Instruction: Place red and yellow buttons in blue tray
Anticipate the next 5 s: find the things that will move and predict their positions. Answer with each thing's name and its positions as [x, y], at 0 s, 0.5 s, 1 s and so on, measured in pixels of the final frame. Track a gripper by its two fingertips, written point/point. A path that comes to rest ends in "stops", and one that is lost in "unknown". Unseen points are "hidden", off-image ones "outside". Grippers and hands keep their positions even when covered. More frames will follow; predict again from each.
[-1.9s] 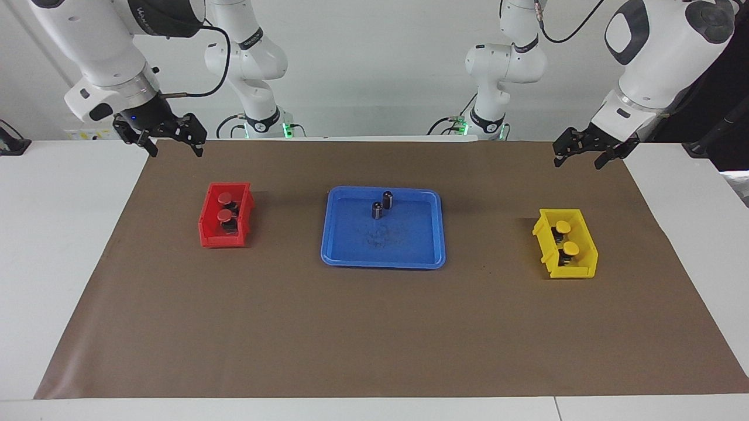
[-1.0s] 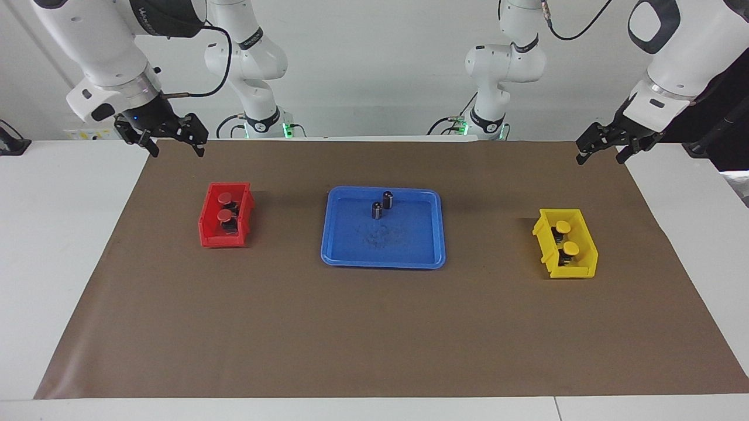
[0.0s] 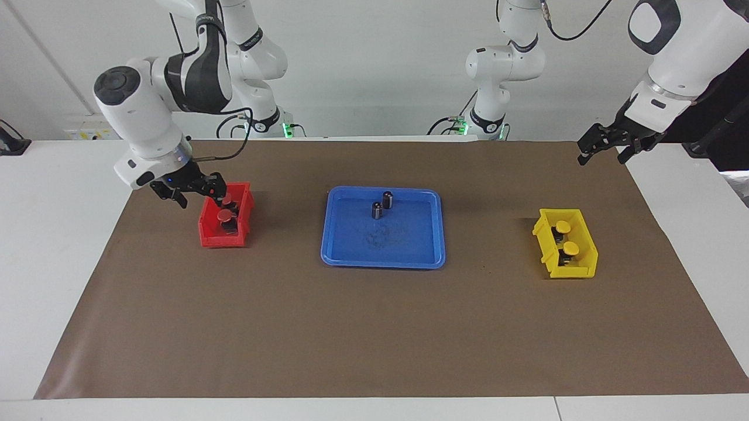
red push button: [227, 220] [227, 220] [227, 220] [227, 220] [227, 219] [242, 209] [335, 215] [371, 231] [377, 239] stops
yellow push button: [561, 232] [561, 232] [561, 232] [561, 232] [561, 232] [561, 232] [561, 232] [561, 232] [561, 232] [563, 231] [540, 222]
robot's left gripper: [584, 162]/[621, 160] [580, 165]/[616, 163] [580, 167]/[616, 166] [579, 176]/[615, 174] [587, 182]/[617, 179] [570, 207]/[597, 204] [560, 225]/[584, 222] [555, 227]/[577, 224] [555, 228]/[574, 226] [558, 229]/[571, 228] [580, 203]/[595, 201]
robot's right gripper: [186, 205]/[218, 204] [204, 218]/[229, 217] [210, 220]/[232, 219] [214, 219]/[235, 218] [218, 218]/[232, 218] [205, 199]/[221, 198] [316, 207]/[333, 207] [371, 230]/[386, 231] [370, 238]/[384, 238] [369, 235]/[393, 236] [300, 220]/[330, 222]

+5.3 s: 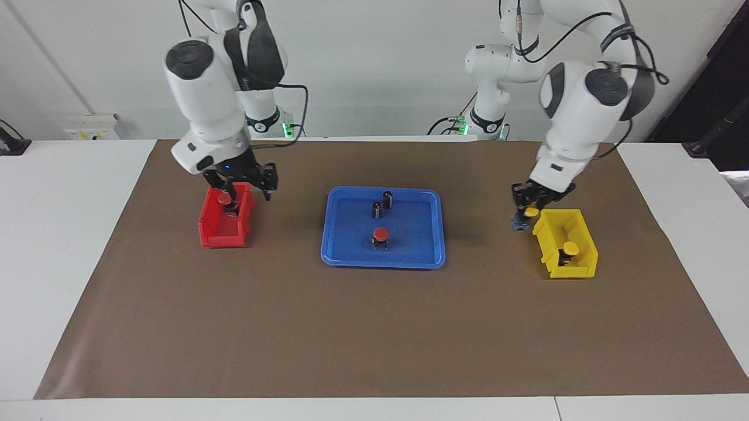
red push button: [228, 203] [228, 203] [228, 203] [228, 203] [228, 203] [233, 202] [274, 208] [344, 238] stops
yellow push button: [525, 218] [431, 224] [406, 237] stops
yellow push button: [568, 254] [568, 254] [568, 254] [568, 254] [568, 254] [568, 254] [568, 254] [568, 254] [568, 253] [560, 249] [516, 236]
robot's left gripper: [510, 214]/[525, 212] [421, 221]/[435, 219] [399, 236]/[412, 234] [398, 226]/[430, 221] [510, 223]/[546, 219] [575, 235]/[610, 233] [571, 242]/[597, 240] [562, 248]/[586, 246] [565, 251]/[579, 250] [571, 242]/[585, 241] [514, 231]/[528, 230]
robot's right gripper: [226, 194]/[257, 194] [207, 193]/[232, 189] [212, 202]/[235, 198] [215, 204]/[237, 200] [218, 202]/[235, 200] [213, 197]/[227, 194] [277, 202]/[294, 201] [338, 237]/[353, 237] [344, 238]/[358, 237] [332, 238]/[358, 238] [250, 203]/[287, 208]

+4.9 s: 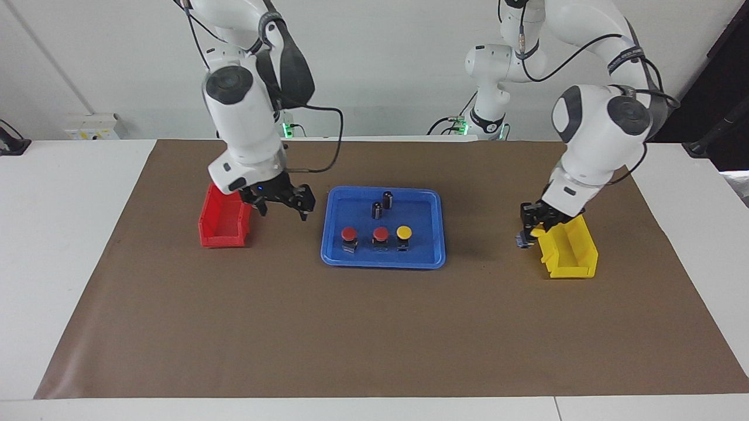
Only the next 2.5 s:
yellow push button: [530, 237] [450, 229] [431, 236] stops
robot's left gripper: [531, 232]/[546, 231] [442, 226]/[457, 224] [423, 233]/[437, 231] [419, 236]/[437, 234] [432, 212]/[466, 208] [532, 174]/[569, 173]
robot's right gripper: [266, 213]/[303, 218] [173, 155]/[213, 160] [139, 147]/[181, 153] [118, 149]/[159, 154] stops

